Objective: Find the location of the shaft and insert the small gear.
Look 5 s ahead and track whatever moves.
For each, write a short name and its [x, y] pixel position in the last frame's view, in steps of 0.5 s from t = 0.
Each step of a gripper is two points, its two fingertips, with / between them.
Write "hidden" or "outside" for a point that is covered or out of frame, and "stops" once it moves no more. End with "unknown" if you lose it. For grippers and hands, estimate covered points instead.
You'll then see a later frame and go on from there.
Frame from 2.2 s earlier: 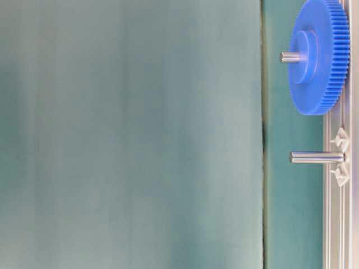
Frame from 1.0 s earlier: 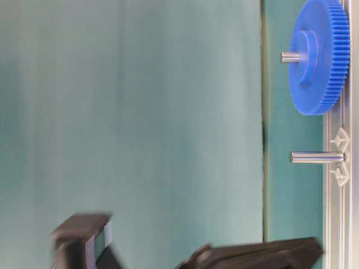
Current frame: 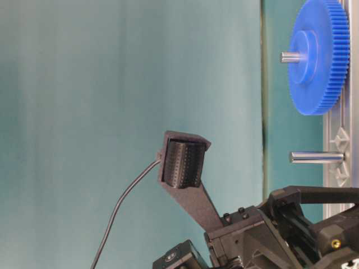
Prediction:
small blue gear: hidden hidden hidden hidden [289, 175] [274, 165] [289, 158] stops
black robot gripper: outside outside outside outside [286, 178]/[277, 169] [272, 167]/[264, 161] [289, 159]/[280, 154] [288, 158]/[279, 153] [287, 155]/[279, 152] [283, 152]/[274, 150] [261, 149]/[253, 149]

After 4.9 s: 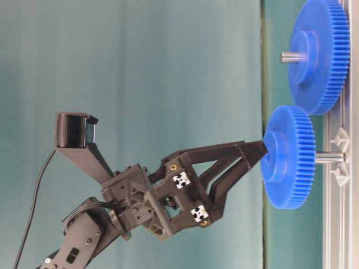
small blue gear: [288, 157] [288, 157] [296, 157] [306, 157] [315, 157] [322, 157] [330, 157] stops
black robot gripper: [266, 147]/[259, 147] [241, 155]/[235, 154] [244, 164]/[239, 163] [255, 172]/[249, 172] [265, 181]/[260, 180] [242, 165]/[237, 164] [218, 147]/[213, 147] [165, 204]/[160, 200] [169, 227]/[164, 222] [175, 249]/[171, 240] [184, 267]/[183, 250]

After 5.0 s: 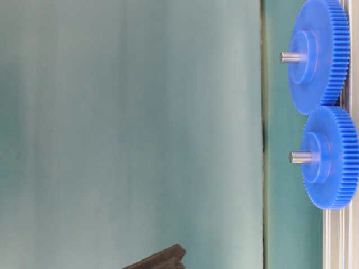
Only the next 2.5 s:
black robot gripper: [184, 267]/[183, 250] [174, 261]/[169, 256] stops

